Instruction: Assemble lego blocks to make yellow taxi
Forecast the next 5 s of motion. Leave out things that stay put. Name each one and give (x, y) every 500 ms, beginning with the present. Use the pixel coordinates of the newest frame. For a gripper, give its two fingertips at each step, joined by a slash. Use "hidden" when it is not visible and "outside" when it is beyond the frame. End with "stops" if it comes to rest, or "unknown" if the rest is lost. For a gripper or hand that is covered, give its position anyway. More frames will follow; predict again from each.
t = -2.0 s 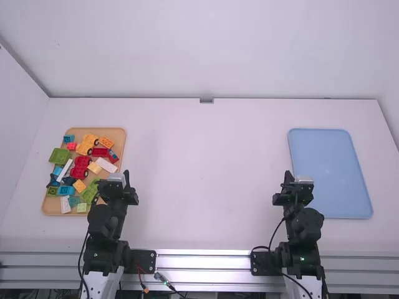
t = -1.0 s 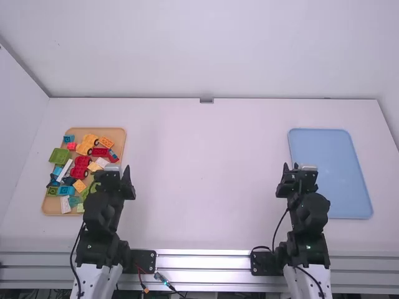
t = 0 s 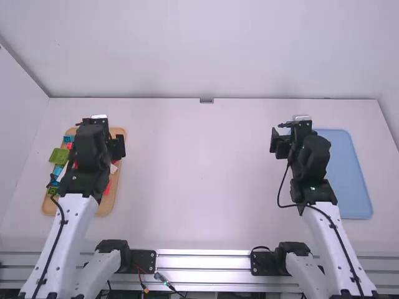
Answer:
yellow lego car base with wheels: hidden (87, 144) (87, 144) (87, 144) (87, 144) (87, 144) (87, 144) (88, 143) (89, 140) (87, 138) (112, 132)
robot's left gripper: (88, 138)/(115, 136) (54, 133)/(85, 132) (57, 131)/(81, 137) (65, 139)/(83, 148) (74, 143)/(90, 150) (79, 146)/(94, 152) (77, 148)/(91, 152) (79, 147)/(93, 152) (82, 146)/(92, 149) (81, 148)/(92, 150) (79, 127)/(91, 132)
robot's right gripper: (273, 128)/(298, 125) (268, 118)/(298, 113) (267, 115)/(297, 110) (258, 116)/(288, 109) (253, 119)/(281, 109) (252, 120)/(281, 110) (251, 121)/(279, 110) stops

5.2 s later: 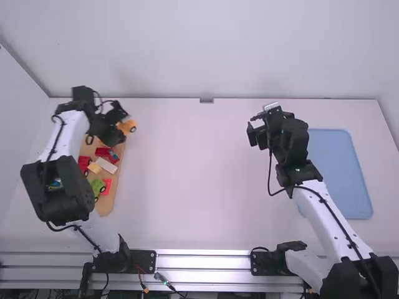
yellow lego car base with wheels: (125, 130) (194, 151) (204, 164) (201, 177) (200, 182) stops
robot's left gripper: (116, 131)/(125, 141) (186, 146)/(187, 160) (196, 159)/(196, 172) (196, 168)/(193, 189) (197, 169)/(193, 191) (187, 140)/(189, 162) (77, 128)/(102, 118) (67, 175)/(79, 164) (69, 189)/(81, 178) (73, 192)/(84, 183) (75, 193)/(86, 184)

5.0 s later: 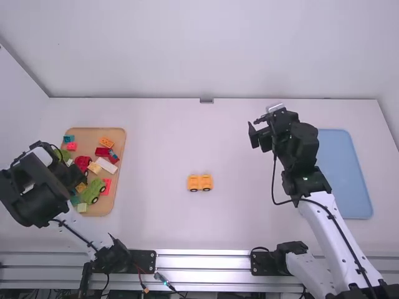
light yellow lego brick: (80, 186) (81, 187) (80, 186) (72, 163) (142, 129) (173, 133) (204, 136) (203, 136) (208, 132) (218, 128) (225, 141)
robot's left gripper: (75, 193)/(86, 184) (80, 193)/(90, 185) (83, 190)/(87, 187) (73, 166)/(78, 161) (142, 130)/(148, 132) (196, 139)/(200, 144) (205, 138)/(208, 144) (206, 137)/(209, 144) (203, 130)/(212, 149) (192, 133)/(206, 148) (183, 128)/(201, 142)
robot's right gripper: (249, 123)/(278, 110) (249, 123)/(278, 110) (249, 123)/(278, 110) (246, 120)/(275, 107) (233, 119)/(252, 104) (212, 140)/(210, 120) (205, 142)/(201, 128) (204, 138)/(203, 133) (201, 138)/(200, 134) (217, 119)/(218, 116) (221, 134)/(225, 133)

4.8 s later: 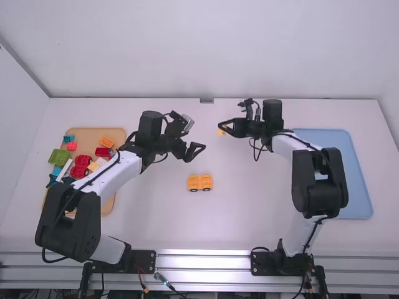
light yellow lego brick: (221, 130) (230, 156) (237, 177) (235, 180) (233, 183) (230, 184) stops
robot's left gripper: (189, 132)/(204, 146) (179, 119)/(198, 133) (167, 114)/(189, 125) (158, 119)/(181, 127) (158, 120)/(181, 128) (158, 120)/(181, 128) (158, 121)/(180, 130) (178, 137)/(189, 158) (182, 139)/(191, 162) (192, 154)/(192, 181) (195, 158)/(195, 183)
robot's right gripper: (219, 125)/(222, 124) (226, 150)/(231, 147) (230, 176)/(235, 174) (238, 174)/(243, 177) (236, 181)/(237, 186) (231, 172)/(235, 195) (231, 153)/(241, 175) (224, 135)/(238, 137) (230, 153)/(229, 128) (238, 164)/(232, 138) (233, 177)/(229, 152)

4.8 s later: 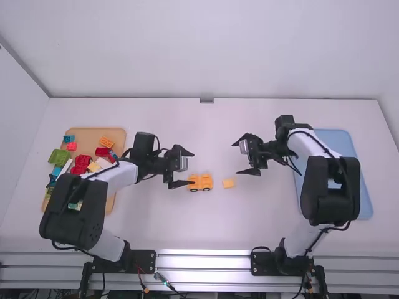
light yellow lego brick: (229, 184) (229, 184) (230, 184) (230, 183) (230, 182) (228, 179) (226, 173) (222, 168) (217, 163) (214, 167) (212, 172)
robot's left gripper: (194, 156)/(195, 182) (195, 160)/(195, 185) (195, 159)/(196, 184) (195, 158)/(196, 182) (195, 157)/(196, 182) (195, 157)/(197, 181) (194, 165)/(195, 189) (196, 170)/(197, 194) (196, 171)/(197, 194) (196, 171)/(197, 194) (197, 168)/(199, 191)
robot's right gripper: (236, 172)/(232, 146) (226, 175)/(223, 150) (228, 186)/(226, 161) (228, 188)/(224, 167) (227, 187)/(224, 175) (227, 185)/(226, 178) (227, 180)/(226, 174) (220, 173)/(219, 167) (215, 163)/(214, 156) (212, 172)/(212, 165) (207, 179)/(207, 172)

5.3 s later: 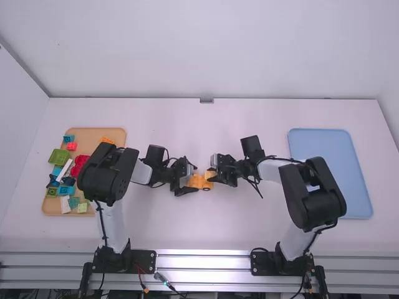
robot's right gripper: (208, 179)/(207, 172) (207, 179)/(207, 172) (207, 177)/(207, 170) (207, 177)/(207, 171) (207, 177)/(207, 170) (207, 176)/(207, 169) (206, 177)/(206, 171) (204, 178)/(204, 171) (204, 178)/(204, 170) (205, 181)/(204, 168) (204, 171)/(204, 171)

